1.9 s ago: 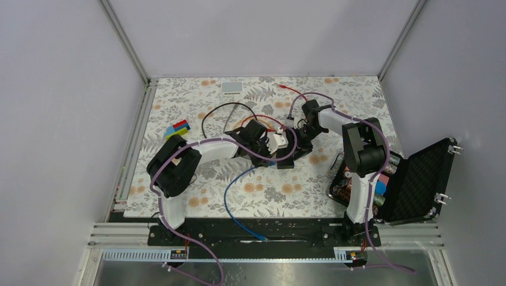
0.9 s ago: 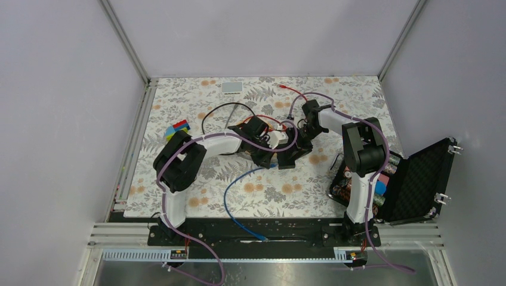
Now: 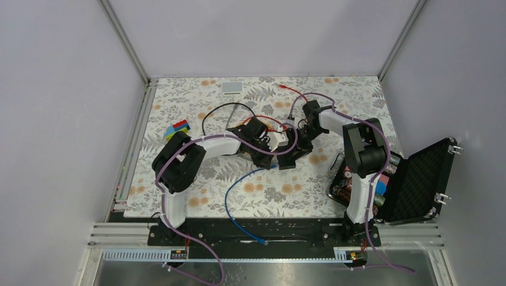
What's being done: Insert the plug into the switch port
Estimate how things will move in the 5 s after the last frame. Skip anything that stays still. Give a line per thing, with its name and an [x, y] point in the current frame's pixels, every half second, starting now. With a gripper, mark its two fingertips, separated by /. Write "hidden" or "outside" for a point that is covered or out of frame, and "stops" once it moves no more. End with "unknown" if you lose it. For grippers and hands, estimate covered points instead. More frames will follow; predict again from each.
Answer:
blue ethernet cable: [226, 201] [227, 201] [227, 201] [229, 203] [231, 206] [235, 209] stops
black ethernet cable: [227, 126] [227, 127] [227, 127] [227, 129] [227, 132] [227, 134] stops
red ethernet cable: [258, 130] [258, 130] [258, 130] [255, 133] [252, 136] [248, 140] stops
yellow ethernet cable: [251, 147] [251, 147] [251, 147] [249, 148] [246, 150] [244, 152] stops
robot's left gripper: [270, 167]/[271, 168] [271, 166]/[272, 166] [272, 166]/[272, 167] [272, 167]/[273, 167] [273, 168]/[273, 168] [273, 167]/[274, 167] [273, 166]/[274, 167] [273, 167]/[277, 170] [276, 169]/[280, 174] [270, 167]/[274, 172] [271, 171]/[272, 171]
robot's right gripper: [286, 159]/[293, 159] [286, 159]/[293, 160] [286, 159]/[293, 160] [285, 159]/[291, 160] [284, 159]/[290, 160] [282, 156]/[288, 157] [279, 152]/[287, 153] [279, 152]/[291, 155] [281, 155]/[292, 158] stops

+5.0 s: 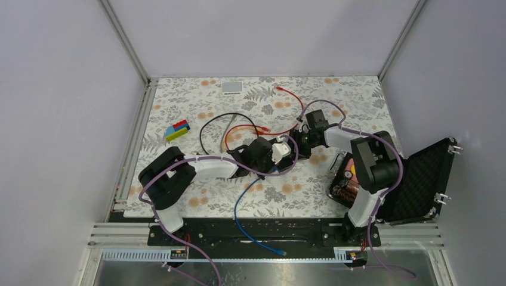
black network switch: [281, 156] [281, 156] [280, 156] [280, 156] [281, 156] [286, 152] [293, 148] stops
blue ethernet cable: [235, 211] [235, 211] [236, 211] [236, 211] [236, 211] [241, 208] [247, 205] stops
red ethernet cable: [245, 141] [245, 141] [244, 141] [244, 141] [244, 141] [249, 140] [255, 138] stops
yellow ethernet cable: [242, 153] [242, 153] [242, 153] [242, 153] [242, 153] [247, 151] [252, 149] stops
grey ethernet cable: [235, 151] [235, 151] [235, 151] [235, 151] [235, 151] [239, 151] [245, 151] stops
robot's left gripper: [271, 171]/[272, 171] [271, 170]/[272, 171] [254, 143]/[272, 157] [216, 134]/[240, 138] [194, 130]/[217, 126] [197, 105]/[218, 99] [211, 80]/[228, 73] [218, 79]/[228, 70] [226, 83]/[233, 74] [220, 90]/[230, 81] [213, 85]/[219, 73]
robot's right gripper: [282, 158]/[290, 161] [280, 158]/[291, 161] [285, 152]/[304, 155] [273, 154]/[291, 149] [274, 155]/[292, 150] [290, 148]/[310, 148] [289, 134]/[309, 134] [269, 109]/[286, 113] [259, 90]/[271, 97] [261, 94]/[272, 102] [266, 99]/[277, 108]

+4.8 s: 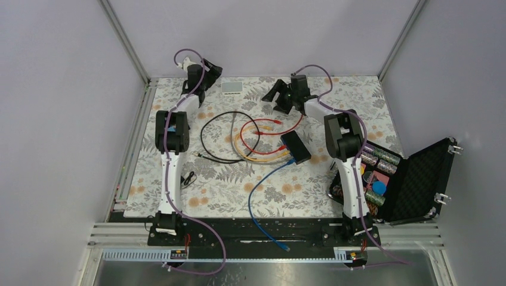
black ethernet cable: [229, 141] [229, 141] [230, 144] [230, 146] [230, 146] [230, 146] [230, 146] [230, 146] [229, 152] [226, 167] [225, 176]
small white switch box: [232, 87] [232, 87] [239, 89] [243, 90] [247, 92] [253, 95] [252, 99] [251, 102] [246, 109] [234, 120] [227, 127]
robot's left gripper: [211, 79]/[220, 68] [222, 86]/[226, 75] [238, 107]/[249, 97] [217, 82]/[224, 71] [239, 88]/[244, 79] [248, 103]/[255, 96] [246, 102]/[254, 95] [246, 103]/[249, 100] [232, 117]/[236, 114] [214, 127]/[221, 123] [189, 137]/[208, 129]
robot's right gripper: [264, 99]/[275, 107] [269, 91]/[280, 100] [270, 87]/[281, 96] [272, 98]/[282, 107] [271, 91]/[281, 100] [270, 90]/[279, 99] [262, 94]/[269, 100] [258, 101]/[261, 104] [244, 119]/[247, 122] [226, 136]/[229, 138] [230, 140]/[240, 140]

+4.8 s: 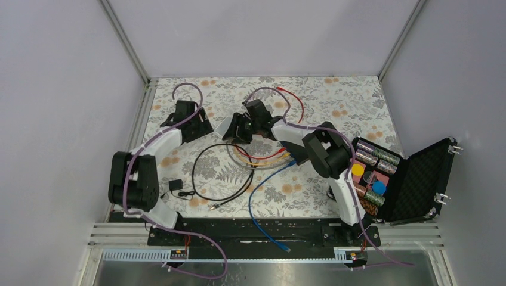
black ethernet cable: [225, 176] [225, 176] [225, 176] [225, 176] [228, 169] [240, 140] [253, 110] [262, 94] [269, 94] [267, 97] [261, 108]
small white switch box: [227, 127] [227, 127] [227, 127] [227, 127] [228, 126] [231, 122] [233, 118] stops
robot's left gripper: [198, 136]/[211, 130] [174, 145]/[196, 137] [171, 158]/[193, 150] [171, 158]/[191, 150] [164, 158]/[186, 147] [161, 154]/[183, 142] [166, 154]/[188, 143] [181, 150]/[201, 144] [218, 155]/[233, 161] [236, 160]/[239, 162] [215, 134]/[216, 135]
robot's right gripper: [224, 138]/[232, 142] [231, 170]/[238, 161] [231, 209]/[229, 200] [219, 210]/[215, 202] [213, 202]/[213, 202] [238, 57]/[238, 57] outside outside outside outside [307, 38]/[307, 38]

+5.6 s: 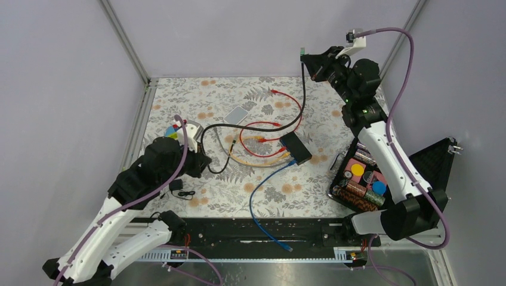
black ethernet cable: [259, 130] [260, 140] [257, 147] [255, 152] [259, 148] [268, 164] [260, 164] stops
robot's left gripper: [210, 158]/[211, 159] [217, 168]/[217, 168] [217, 162]/[218, 163] [210, 154]/[222, 158] [209, 131]/[228, 134] [226, 121]/[238, 121] [261, 96]/[271, 95] [261, 100]/[267, 100] [263, 104]/[264, 104] [252, 106]/[253, 107] [256, 109]/[256, 110]
robot's right gripper: [304, 56]/[304, 56] [296, 66]/[296, 66] [290, 82]/[290, 82] [289, 108]/[289, 108] [305, 91]/[305, 91] [301, 88]/[301, 88] [268, 105]/[268, 105] [267, 105]/[267, 105] [263, 114]/[270, 104] [274, 118]/[283, 103] [270, 119]/[272, 113]

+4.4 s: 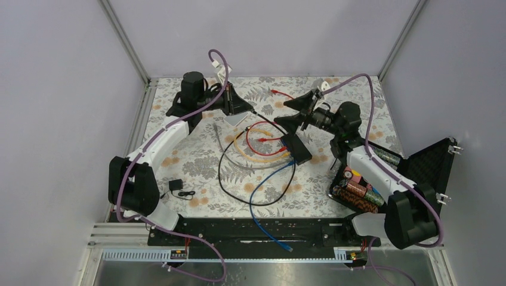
robot's left gripper: [252, 106]/[253, 107] [256, 109]/[256, 110] [257, 109]/[257, 110] [245, 99]/[251, 104] [220, 100]/[234, 99] [226, 111]/[235, 106] [238, 110]/[243, 103] [247, 108]/[249, 104] [248, 109]/[248, 109] stops
robot's right gripper: [274, 118]/[283, 103] [270, 119]/[271, 113] [260, 118]/[261, 114] [258, 118]/[258, 118] [273, 121]/[273, 121] [262, 117]/[262, 117] [255, 116]/[255, 116] [252, 112]/[252, 112] [249, 117]/[254, 110] [251, 117]/[253, 115] [252, 124]/[254, 122]

